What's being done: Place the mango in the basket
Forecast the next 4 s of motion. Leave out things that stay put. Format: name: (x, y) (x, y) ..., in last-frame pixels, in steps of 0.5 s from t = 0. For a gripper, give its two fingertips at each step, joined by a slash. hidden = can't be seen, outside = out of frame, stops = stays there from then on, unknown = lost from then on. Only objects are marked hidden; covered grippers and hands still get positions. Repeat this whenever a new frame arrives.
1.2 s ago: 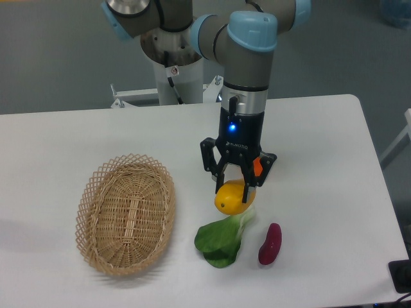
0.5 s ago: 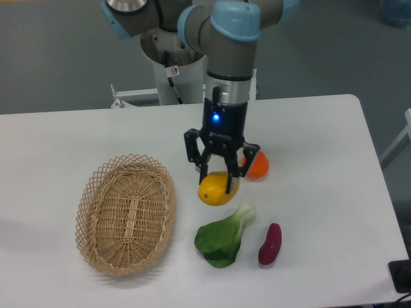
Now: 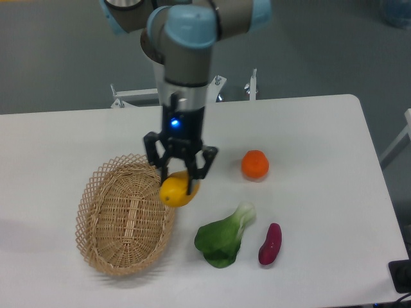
yellow mango: (179, 189) (141, 205) (128, 217) (125, 218) stops
gripper: (188, 205)/(167, 200) (147, 223)/(129, 217) (131, 237)/(115, 232) (128, 241)/(113, 235) (126, 241)/(108, 234) (131, 241)/(101, 229) (153, 242)/(118, 232) (201, 226)/(166, 214) (234, 211)/(199, 196)

